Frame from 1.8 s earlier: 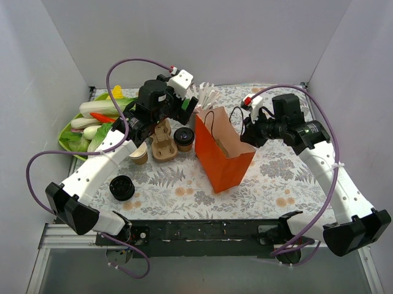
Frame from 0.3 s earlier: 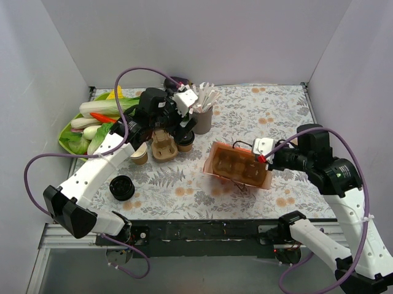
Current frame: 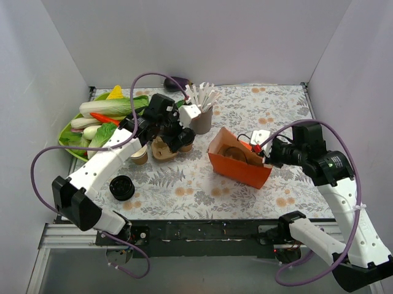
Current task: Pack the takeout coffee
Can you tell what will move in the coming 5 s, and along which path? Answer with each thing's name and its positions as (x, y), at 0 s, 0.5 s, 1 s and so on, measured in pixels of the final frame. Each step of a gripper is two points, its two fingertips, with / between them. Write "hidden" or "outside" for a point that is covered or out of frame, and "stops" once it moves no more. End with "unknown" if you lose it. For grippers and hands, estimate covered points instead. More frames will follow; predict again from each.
orange paper bag: (240, 159) (248, 154) (251, 153) stops
brown coffee cup with black lid: (184, 139) (184, 139) (184, 139) (184, 139) (184, 139) (184, 144) (181, 155) (178, 162) stops
robot's left gripper: (172, 127)/(184, 145) (173, 130)/(188, 145) (174, 123)/(191, 134) (175, 128)/(191, 137) (178, 131)/(192, 138) (178, 134)/(191, 141) (178, 143)/(188, 153) (175, 144)/(185, 159) (173, 149)/(183, 164) (174, 150)/(180, 165) (176, 151)/(182, 164)
robot's right gripper: (257, 153)/(257, 153) (262, 144)/(266, 138) (261, 140)/(269, 130) (260, 138)/(269, 128) (260, 137)/(269, 128) (260, 137)/(269, 128) (259, 137)/(267, 128) stops

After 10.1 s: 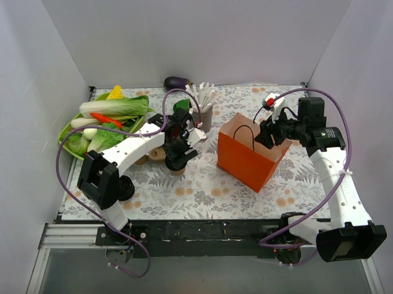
orange paper bag: (252, 153) (252, 153) (252, 153) (252, 152) (252, 152) (252, 153) (252, 154) (246, 153) (240, 154) (240, 156) (243, 154)
brown coffee cup with black lid: (177, 164) (177, 162) (177, 163) (178, 163) (200, 144) (229, 119) (242, 118) (244, 134) (242, 144) (238, 150) hidden
robot's left gripper: (172, 154)/(179, 167) (171, 150)/(181, 168) (173, 152)/(181, 166) (173, 153)/(181, 166) (174, 126)/(184, 141) (212, 84)/(221, 101) (232, 109)/(235, 126) (231, 121)/(232, 140) (234, 136)/(232, 155) (233, 134)/(229, 153) (237, 132)/(233, 151)
robot's right gripper: (255, 138)/(263, 129) (254, 138)/(262, 130) (254, 138)/(262, 130) (253, 138)/(263, 129) (258, 121)/(274, 107) (270, 113)/(287, 100) (272, 124)/(278, 119) (259, 118)/(259, 118) (255, 122)/(255, 122) (253, 125)/(253, 125) (252, 127)/(252, 127)

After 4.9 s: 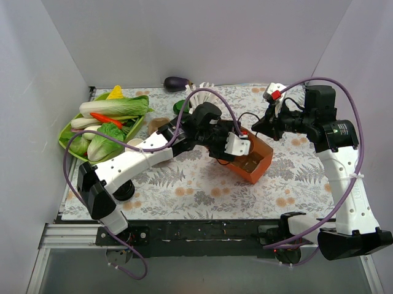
orange paper bag: (242, 155) (248, 151) (247, 153) (247, 152) (248, 153) (246, 153) (244, 153) (239, 156) (237, 159) (235, 162) (236, 163)
robot's left gripper: (235, 133)/(232, 152) (240, 129)/(235, 148) (241, 133)/(235, 151) (240, 132)/(236, 151) (241, 132)/(238, 150) (241, 131)/(237, 150) (241, 130)/(236, 149) (238, 139)/(230, 156) (236, 140)/(228, 157) (230, 145)/(224, 162) (227, 147)/(221, 163)
robot's right gripper: (252, 127)/(252, 127) (252, 126)/(252, 126) (253, 132)/(257, 125) (256, 142)/(262, 134) (262, 142)/(262, 142) (261, 142)/(261, 142) (259, 140)/(259, 140) (253, 141)/(253, 141) (253, 143)/(253, 143) (251, 147)/(251, 147) (255, 145)/(255, 145)

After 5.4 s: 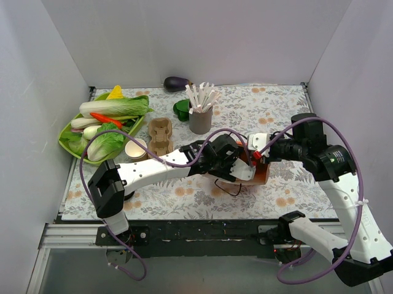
orange paper bag: (236, 164) (236, 163) (235, 160) (234, 161) (233, 161) (233, 160) (232, 159) (232, 156) (233, 152) (236, 145) (237, 139)
robot's left gripper: (227, 149)/(223, 166) (228, 147)/(224, 163) (229, 145)/(225, 161) (227, 149)/(223, 165) (225, 147)/(220, 163) (222, 145)/(217, 161) (221, 143)/(216, 160) (220, 142)/(217, 158) (222, 139)/(218, 155) (223, 135)/(220, 151) (224, 130)/(221, 146)
robot's right gripper: (253, 146)/(253, 146) (253, 149)/(253, 149) (251, 148)/(251, 148) (251, 149)/(251, 149) (249, 150)/(249, 150) (248, 150)/(248, 150) (248, 151)/(248, 151) (247, 150)/(247, 150) (249, 146)/(255, 131) (257, 127)/(268, 110) (259, 131)/(270, 114)

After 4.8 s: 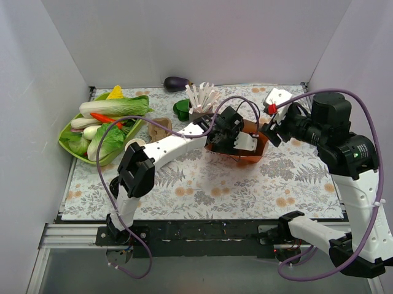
orange paper bag: (238, 141) (237, 138) (238, 138) (239, 139) (237, 145) (235, 151) (233, 155) stops
robot's left gripper: (224, 131)/(221, 147) (223, 131)/(220, 146) (223, 131)/(220, 147) (223, 131)/(220, 147) (221, 134)/(218, 150) (218, 144)/(215, 159) (216, 148)/(213, 163) (215, 149)/(211, 164) stops
robot's right gripper: (259, 128)/(270, 111) (257, 152)/(261, 137) (251, 159)/(251, 147) (243, 156)/(243, 151) (240, 152)/(240, 152) (241, 158)/(241, 156) (250, 147)/(252, 133) (257, 140)/(262, 126) stops

